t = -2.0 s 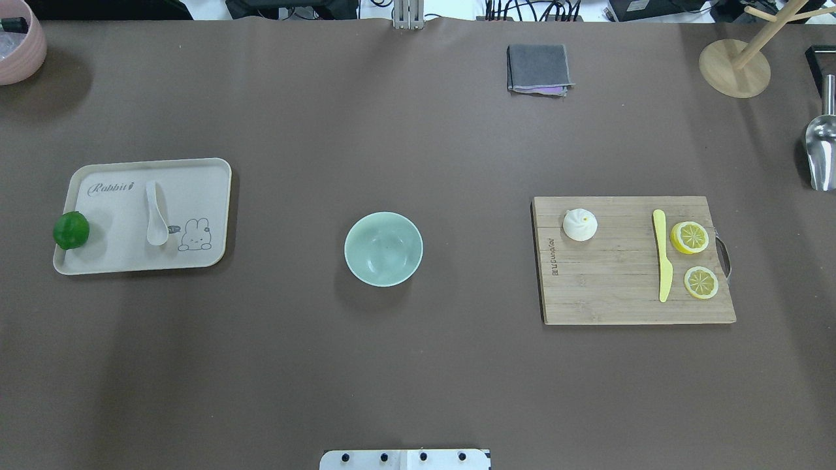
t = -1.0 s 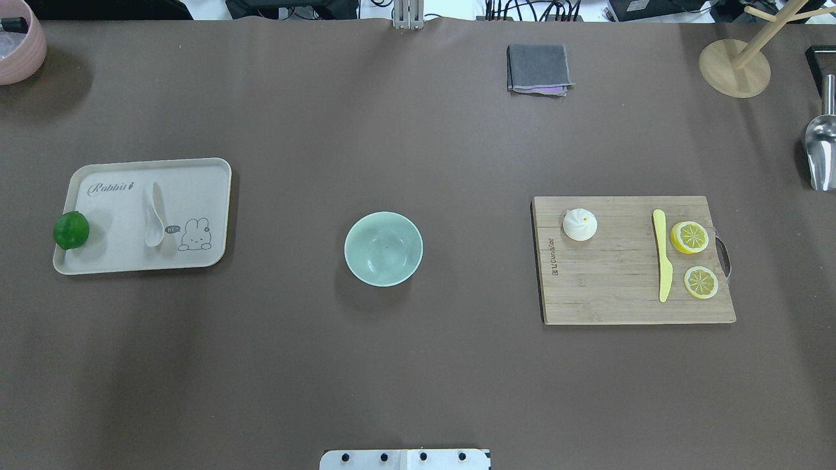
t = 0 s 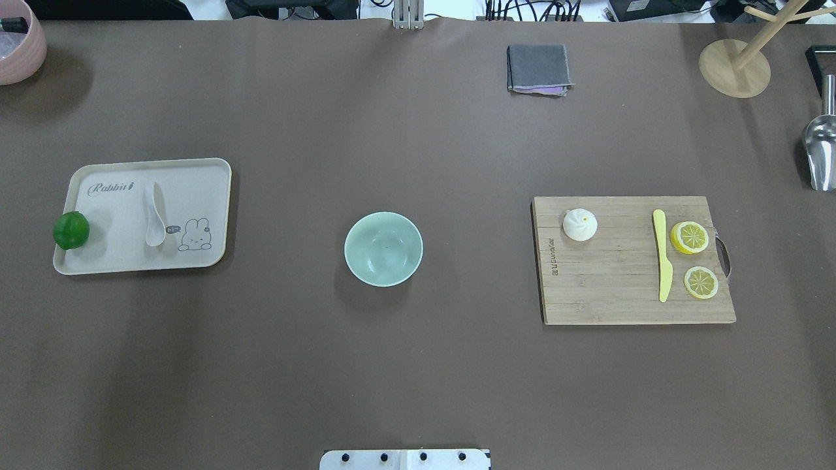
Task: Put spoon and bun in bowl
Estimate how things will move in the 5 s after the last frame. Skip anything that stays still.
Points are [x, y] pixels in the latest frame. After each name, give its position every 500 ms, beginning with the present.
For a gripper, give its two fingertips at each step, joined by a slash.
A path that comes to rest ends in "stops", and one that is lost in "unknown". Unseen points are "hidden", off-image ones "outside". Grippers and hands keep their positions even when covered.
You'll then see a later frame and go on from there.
white ceramic spoon: [155, 215] [155, 215] [155, 215] [155, 215] [155, 215] [155, 215] [155, 215] [155, 215] [196, 205] [263, 199] [334, 224]
robot's left gripper: outside outside outside outside/[20, 158] [96, 176]/[138, 170] [128, 201]/[165, 198] [139, 201]/[170, 199] [150, 201]/[162, 200] [174, 185]/[182, 185] [268, 172]/[275, 170] [347, 194]/[355, 193]
robot's right gripper: outside outside outside outside [791, 194]/outside [726, 194]/[773, 195] [712, 196]/[759, 195] [711, 197]/[758, 196] [709, 196]/[756, 196] [671, 191]/[719, 193] [609, 210]/[657, 212]

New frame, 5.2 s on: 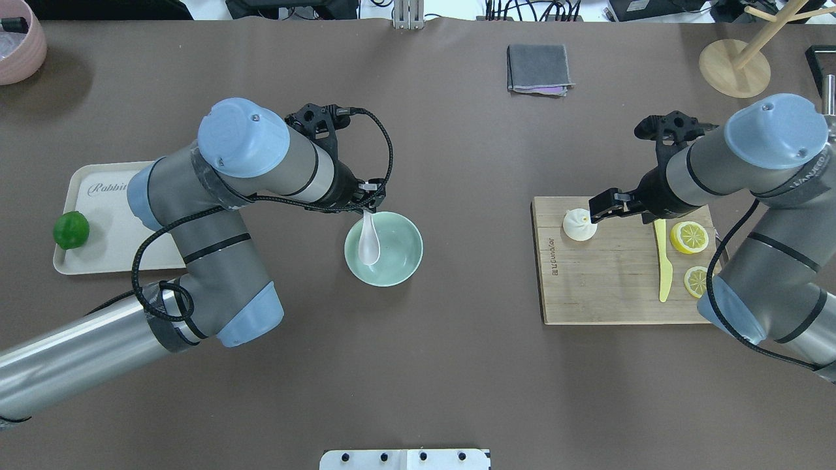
white steamed bun: [580, 225] [580, 225] [580, 225] [580, 225] [564, 223] [515, 216] [468, 211] [442, 226] [417, 241] [397, 253] [397, 253]
robot's left gripper: [364, 209]/[372, 208] [376, 214]/[384, 213] [363, 213]/[400, 209] [355, 208]/[403, 203] [342, 196]/[390, 189] [255, 170]/[303, 166] [177, 164]/[225, 167] [159, 165]/[207, 169] [154, 168]/[201, 172] [128, 172]/[177, 177] [46, 153]/[95, 161]
robot's right gripper: [595, 218]/[642, 218] [580, 219]/[625, 219] [574, 220]/[615, 219] [580, 224]/[596, 224] [578, 221]/[583, 221] [526, 205]/[531, 205] [438, 218]/[442, 219] [391, 233]/[395, 234] [384, 232]/[411, 239] [459, 217]/[511, 228] [654, 187]/[707, 185]

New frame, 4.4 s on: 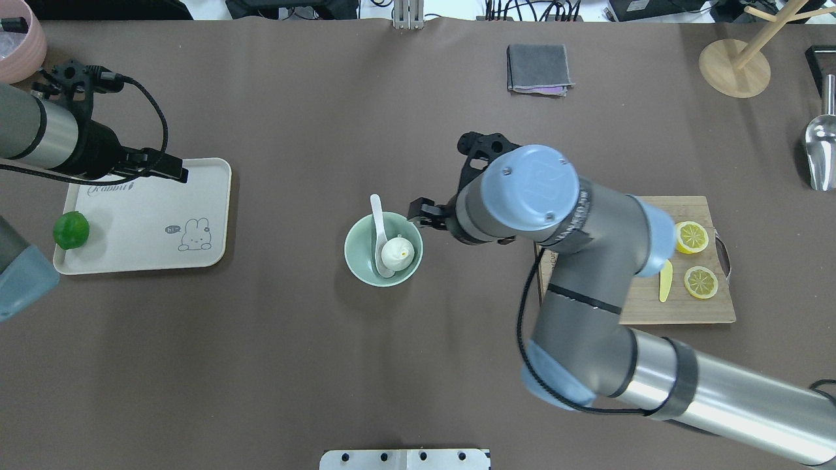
robot's left gripper: [136, 173]/[184, 177] [72, 159]/[121, 167] outside outside outside outside outside outside outside outside outside
robot's right gripper: [428, 222]/[478, 234] [608, 193]/[660, 195] [811, 179]/outside outside outside outside outside outside outside outside outside

